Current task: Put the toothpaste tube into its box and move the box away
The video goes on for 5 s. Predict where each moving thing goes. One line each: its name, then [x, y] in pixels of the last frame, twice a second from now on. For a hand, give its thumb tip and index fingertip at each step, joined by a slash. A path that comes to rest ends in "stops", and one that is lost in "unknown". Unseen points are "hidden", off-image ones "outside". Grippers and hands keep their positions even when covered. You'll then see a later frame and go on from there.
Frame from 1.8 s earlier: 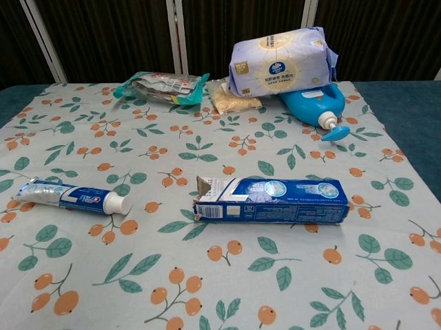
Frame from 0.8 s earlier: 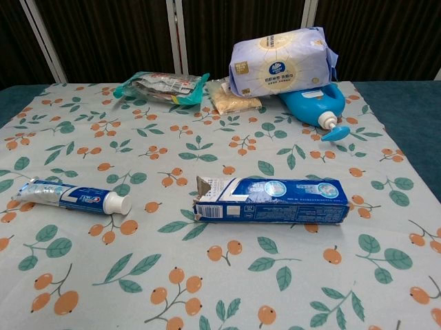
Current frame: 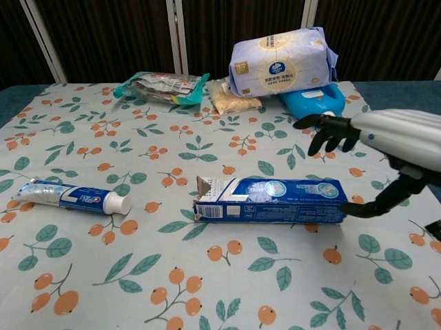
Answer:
blue and white toothpaste tube: [72, 197] [72, 197] [72, 197] [72, 197] [72, 197] [72, 197] [72, 197] [70, 197] [67, 173] [69, 114] [113, 22]
blue toothpaste box: [271, 201] [271, 201] [271, 201] [274, 206] [273, 190] [288, 166] [298, 160] [298, 160] [304, 152] [307, 144] [304, 139]
left robot hand: outside outside outside outside outside [3, 162]/[40, 107] [50, 212]/[86, 171] [52, 219]/[82, 183] [55, 189]/[76, 161] [61, 125]/[76, 103] [98, 31]/[116, 11]
right robot hand: [340, 208]/[294, 126] [292, 226]/[256, 155] [289, 226]/[257, 161] [291, 223]/[278, 184] [292, 209]/[276, 166] [306, 186]/[292, 140] [315, 179]/[302, 133] [316, 180]/[302, 134] [322, 173]/[310, 126] [323, 165]/[314, 116] [321, 161]/[314, 109]

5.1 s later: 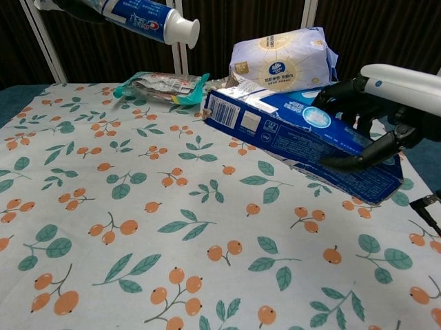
blue and white toothpaste tube: [119, 11] [134, 30] [150, 47] [160, 46] [173, 53] [214, 19] hidden hidden hidden hidden hidden
blue toothpaste box: [304, 138] [307, 137] [310, 137] [315, 136] [313, 133] [308, 113] [302, 65] [328, 41] [318, 29] [354, 10] [389, 5]
left robot hand: [103, 20]/[121, 0] [119, 37]/[136, 12] [135, 54]/[150, 30] [144, 52]/[160, 28] [157, 58]/[177, 38] [198, 25]/[219, 3] outside outside outside outside outside
right robot hand: [320, 161]/[314, 108] [326, 159]/[318, 106] [327, 159]/[321, 105] [331, 157]/[326, 104] [329, 155]/[325, 101] [325, 142]/[327, 86] [305, 100]/[324, 47] [320, 79]/[345, 45] [318, 60]/[343, 36] [351, 16]/[382, 0] outside

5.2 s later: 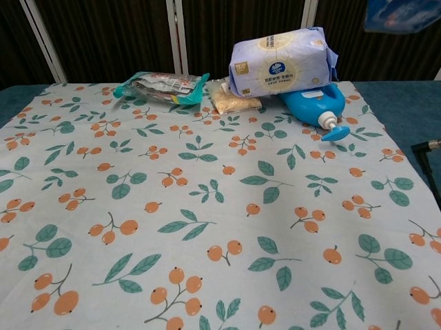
blue toothpaste box: [403, 3] hidden hidden hidden hidden hidden hidden hidden [389, 104] [394, 195] [379, 218]
right robot hand: outside outside outside outside outside outside outside outside [376, 138]/[406, 70] [404, 221]/[380, 163] [406, 234]/[356, 159]

